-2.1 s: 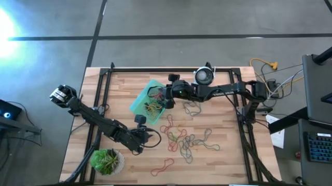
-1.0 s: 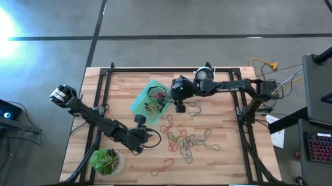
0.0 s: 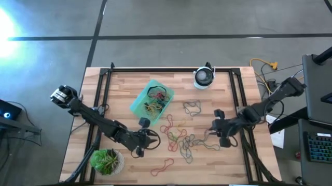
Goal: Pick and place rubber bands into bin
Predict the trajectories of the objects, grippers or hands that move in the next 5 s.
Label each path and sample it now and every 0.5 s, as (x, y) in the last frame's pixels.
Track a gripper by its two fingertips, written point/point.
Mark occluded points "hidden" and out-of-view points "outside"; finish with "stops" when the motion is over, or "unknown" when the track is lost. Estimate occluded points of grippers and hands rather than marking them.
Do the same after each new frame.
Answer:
red rubber band: (172, 142) (172, 142) (172, 142) (172, 142) (172, 142) (172, 142) (172, 141) (170, 132) (163, 111) (157, 102) (154, 105)
robot's left gripper: (158, 136)/(157, 139) (165, 137)/(164, 140) (167, 133)/(166, 135) (167, 132)/(166, 134) (167, 131)/(166, 134) (166, 134)/(166, 134) (168, 132)/(168, 132) (169, 123)/(169, 123) (161, 101)/(161, 101) (153, 94)/(153, 94) (154, 95)/(154, 98)

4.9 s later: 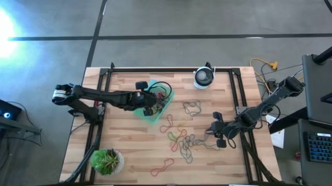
red rubber band: (162, 167) (162, 167) (162, 167) (162, 167) (162, 167) (162, 167) (163, 164) (165, 157) stops
robot's left gripper: (153, 94)/(154, 96) (156, 126)/(155, 129) (163, 154)/(161, 157) (165, 159)/(164, 162) (165, 161)/(163, 163) (166, 162)/(164, 164) (167, 162)/(166, 163) (170, 150)/(170, 150) (169, 149)/(169, 149) (170, 144)/(168, 148) (168, 146)/(166, 149)

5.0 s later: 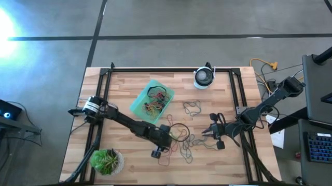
red rubber band: (165, 154) (165, 154) (165, 153) (165, 151) (164, 150) (164, 150) (164, 150) (164, 149) (164, 146) (163, 144) (161, 123)
robot's left gripper: (168, 146)/(166, 149) (165, 147)/(165, 147) (165, 142)/(165, 142) (161, 142)/(161, 142) (169, 143)/(169, 144) (170, 141)/(169, 145) (169, 141)/(168, 145) (166, 144)/(166, 144) (166, 142)/(166, 142) (166, 132)/(166, 132) (164, 116)/(164, 116)

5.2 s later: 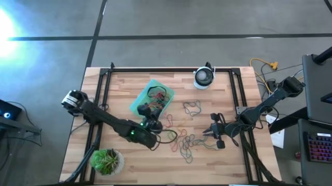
red rubber band: (160, 115) (155, 101) (155, 104) stops
robot's left gripper: (161, 109)/(161, 109) (151, 96)/(151, 96) (149, 98)/(149, 99) (153, 97)/(155, 102) (160, 117)/(160, 122) (157, 127)/(157, 132) (157, 128)/(156, 133) stops
robot's right gripper: (203, 134)/(203, 133) (203, 134)/(203, 133) (203, 134)/(203, 133) (201, 127)/(201, 125) (200, 116)/(200, 113) (199, 112)/(200, 107) (196, 109)/(199, 102) (197, 111)/(200, 105) (197, 117)/(199, 112) (198, 124)/(200, 118) (200, 125)/(200, 119)

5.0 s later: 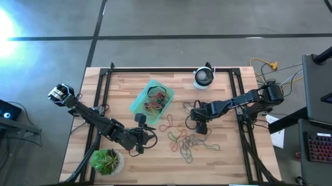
grey rubber band: hidden hidden (191, 123) (183, 116) (169, 104) (161, 98) (160, 101) stops
robot's right gripper: (200, 125)/(200, 119) (200, 123)/(200, 123) (196, 121)/(196, 121) (179, 103)/(179, 103) (167, 87)/(167, 87) (159, 91)/(159, 91) (157, 96)/(158, 92) (179, 116)/(178, 111) (181, 133)/(179, 128) (180, 141)/(178, 137) (177, 141)/(176, 138)

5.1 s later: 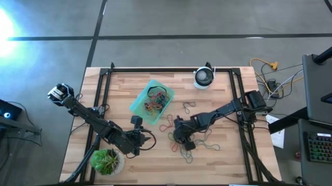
green rubber band: (174, 137) (174, 139) (174, 138) (169, 125) (164, 107) (161, 99) stops
robot's right gripper: (178, 141)/(177, 138) (178, 140)/(178, 139) (178, 137)/(178, 137) (172, 129)/(172, 129) (164, 104)/(164, 104) (162, 97)/(162, 96) (166, 103)/(166, 99) (181, 122)/(180, 119) (186, 129)/(185, 126) (183, 129)/(183, 127) (181, 126)/(180, 123)

